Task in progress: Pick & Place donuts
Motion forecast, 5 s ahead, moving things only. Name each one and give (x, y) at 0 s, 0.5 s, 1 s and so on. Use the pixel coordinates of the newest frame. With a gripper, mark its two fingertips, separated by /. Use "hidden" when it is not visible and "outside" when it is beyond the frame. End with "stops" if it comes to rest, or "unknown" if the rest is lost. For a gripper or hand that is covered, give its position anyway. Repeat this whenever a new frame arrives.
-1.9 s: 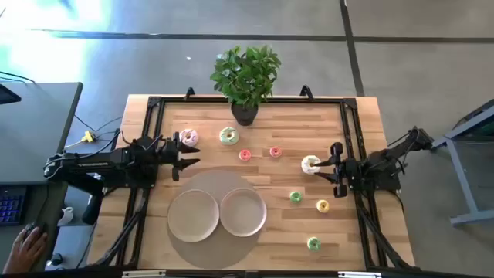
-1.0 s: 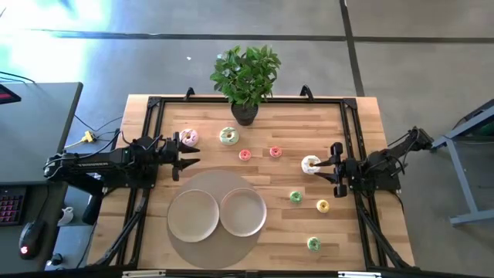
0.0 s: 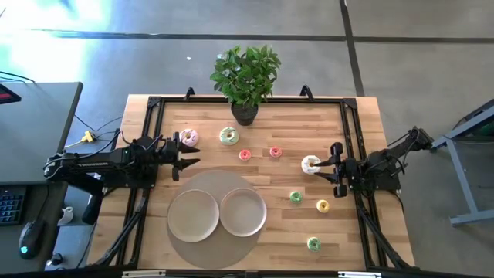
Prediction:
large white donut: (311, 164) (311, 164) (311, 164) (311, 164) (311, 164) (311, 164) (311, 163) (310, 162) (278, 161) (251, 167) (240, 182)
robot's left gripper: (200, 152)/(200, 160) (200, 152)/(200, 160) (200, 152)/(200, 160) (200, 151)/(200, 159) (200, 150)/(200, 158) (196, 136)/(198, 143) (196, 136)/(198, 143) (196, 136)/(198, 143) (198, 141)/(199, 149) (203, 144)/(203, 152) (205, 145)/(206, 152)
robot's right gripper: (313, 173)/(313, 166) (313, 173)/(313, 166) (315, 171)/(314, 164) (315, 160)/(316, 154) (304, 159)/(306, 153) (305, 174)/(308, 170) (307, 169)/(310, 165) (309, 168)/(309, 167) (280, 165)/(280, 165) (256, 166)/(256, 166) (245, 191)/(245, 191)

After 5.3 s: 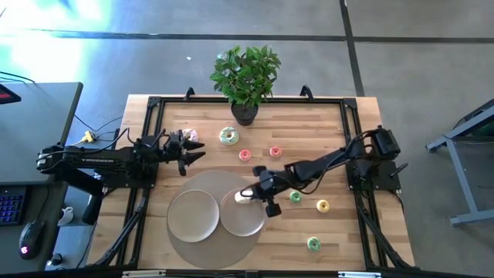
large mint green donut: (229, 136) (229, 136) (229, 136) (229, 136) (229, 136) (230, 135) (236, 150) (237, 175) (235, 188) (234, 195) (234, 202)
small red donut with orange underside: (245, 155) (245, 155) (245, 155) (245, 155) (245, 155) (245, 155) (245, 164) (245, 177) (244, 184) stops
robot's left gripper: (205, 146)/(206, 153) (204, 145)/(206, 152) (201, 138)/(205, 144) (218, 141)/(222, 148) (230, 139)/(234, 146) (230, 138)/(231, 140) (234, 150)/(234, 150) (234, 179)/(234, 179) (232, 198)/(232, 198) (229, 208)/(229, 208) (228, 208)/(227, 212)
robot's right gripper: (251, 198)/(251, 198) (255, 203)/(253, 199) (254, 191)/(252, 185) (263, 156)/(263, 150) (287, 149)/(289, 144) (287, 148)/(289, 143) (288, 147)/(289, 142) (288, 147)/(289, 141) (287, 147)/(288, 142) (285, 148)/(287, 142) (260, 168)/(260, 163)

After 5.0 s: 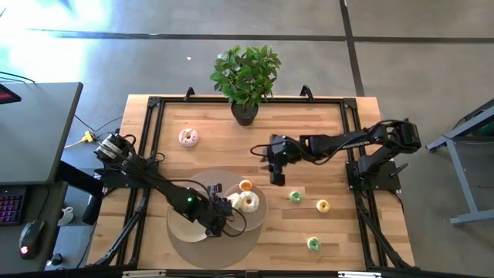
small red donut with orange underside: (245, 185) (245, 185) (245, 185) (245, 185) (245, 185) (245, 185) (246, 184) (239, 186) (219, 193) (203, 199) (202, 200)
robot's left gripper: (228, 208)/(227, 212) (228, 199)/(228, 210) (198, 157)/(201, 166) (179, 139)/(184, 147) (184, 139)/(189, 147) (186, 139)/(191, 147) (186, 139)/(191, 147) (186, 137)/(191, 145) (187, 132)/(193, 140) (188, 134)/(193, 142) (187, 138)/(192, 146)
robot's right gripper: (260, 168)/(260, 163) (260, 170)/(260, 164) (259, 169)/(259, 164) (256, 172)/(256, 167) (248, 187)/(247, 182) (245, 184)/(245, 179) (248, 183)/(248, 178) (245, 177)/(245, 177) (223, 184)/(223, 184) (204, 200)/(204, 200) (203, 203)/(202, 199)

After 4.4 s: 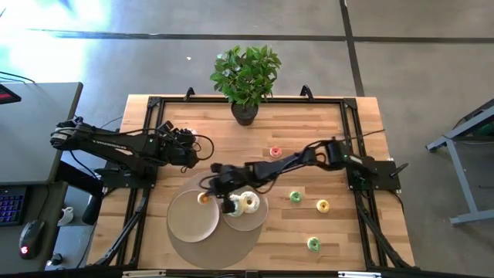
large white donut: (249, 202) (249, 202) (249, 202) (249, 202) (249, 202) (249, 202) (249, 202) (249, 202) (247, 198) (244, 191) (244, 190)
large mint green donut: (235, 205) (235, 205) (235, 205) (235, 205) (235, 205) (235, 205) (235, 205) (235, 205) (233, 202) (230, 197) (229, 196)
large pink donut: (188, 137) hidden hidden hidden hidden (198, 142) (218, 166) (238, 190) (251, 205) stops
pinkish beige plate: (245, 207) (245, 207) (245, 207) (245, 207) (245, 207) (245, 207) (245, 207) (245, 207) (243, 203) (241, 197) (240, 195)
robot's left gripper: (187, 133)/(193, 140) (187, 138)/(193, 146) (189, 142)/(195, 150) (193, 142)/(198, 149) (189, 142)/(195, 147) (205, 144)/(205, 145) (230, 176)/(230, 176) (242, 202)/(242, 202) (249, 216)/(249, 216) (248, 206)/(248, 211) (249, 204)/(249, 213)
robot's right gripper: (205, 196)/(205, 196) (204, 203)/(203, 200) (219, 184)/(218, 176) (274, 162)/(274, 155) (276, 158)/(278, 151) (278, 150)/(279, 144) (278, 150)/(279, 144) (277, 151)/(279, 144) (277, 156)/(277, 150) (274, 162)/(274, 155) (275, 166)/(274, 159)

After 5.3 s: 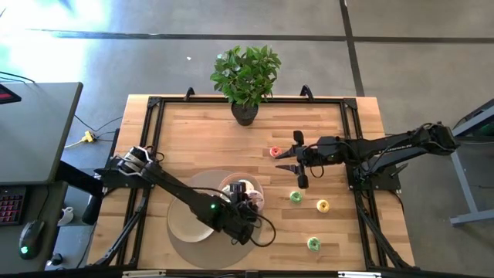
small red donut: (276, 152) (276, 152) (276, 152) (276, 152) hidden hidden (266, 154) (262, 151) (242, 171) (217, 200) (202, 210)
robot's left gripper: (251, 197)/(252, 206) (219, 161)/(223, 170) (199, 147)/(204, 155) (202, 154)/(206, 162) (201, 153)/(206, 160) (203, 156)/(207, 163) (206, 156)/(210, 164) (206, 156)/(210, 163) (205, 147)/(210, 155) (203, 136)/(209, 142) (202, 137)/(209, 143)
robot's right gripper: (275, 166)/(274, 159) (277, 158)/(278, 151) (275, 151)/(278, 143) (272, 155)/(274, 150) (260, 152)/(260, 152) (262, 155)/(263, 152) (264, 158)/(267, 151) (262, 156)/(263, 154) (239, 173)/(239, 172) (214, 206)/(214, 206) (205, 214)/(204, 211)

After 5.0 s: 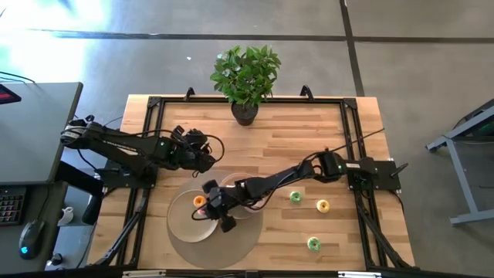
small green donut: (296, 197) (296, 197) hidden hidden hidden hidden hidden hidden (211, 207) stops
robot's left gripper: (202, 137)/(209, 143) (203, 139)/(209, 145) (204, 141)/(210, 148) (210, 144)/(214, 151) (215, 146)/(220, 154) (217, 146)/(221, 154) (218, 146)/(221, 154) (214, 142)/(218, 150) stops
robot's right gripper: (205, 214)/(204, 211) (213, 214)/(210, 208) (252, 201)/(250, 194) (286, 201)/(286, 193) (301, 200)/(303, 194) (298, 195)/(298, 194) (262, 206)/(262, 205) (216, 208)/(216, 208) (212, 211)/(212, 211) (211, 209)/(211, 207) (212, 214)/(211, 206)

